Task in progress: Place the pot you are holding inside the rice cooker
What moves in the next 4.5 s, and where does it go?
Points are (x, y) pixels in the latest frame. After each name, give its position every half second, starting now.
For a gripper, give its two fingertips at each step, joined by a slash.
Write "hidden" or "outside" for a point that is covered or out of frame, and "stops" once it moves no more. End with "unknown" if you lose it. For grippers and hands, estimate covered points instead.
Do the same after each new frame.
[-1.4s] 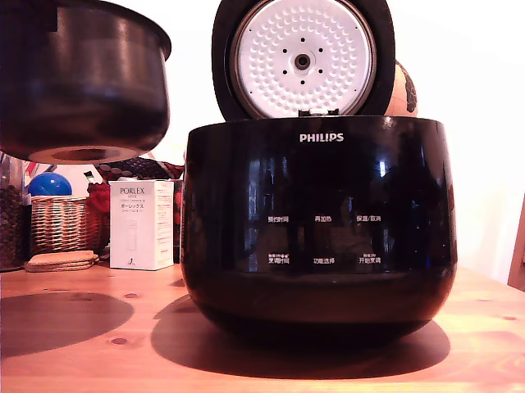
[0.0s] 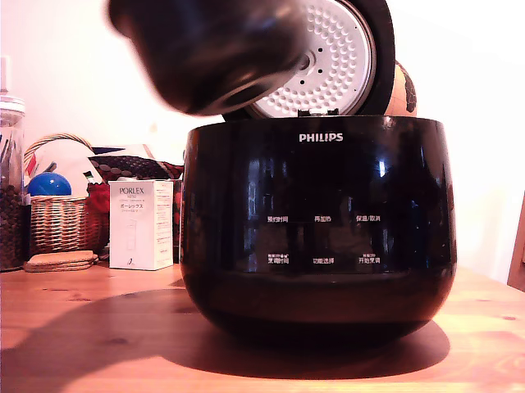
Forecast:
black inner pot: (212, 37) (251, 56) (291, 76) (308, 100) (312, 138) (315, 166) (312, 174) (312, 176) stops
black robot gripper: outside outside (277, 56)/(285, 47) (264, 79)/(272, 72) (255, 113)/(263, 106) (250, 124)/(260, 120) (252, 116)/(272, 111) outside outside outside

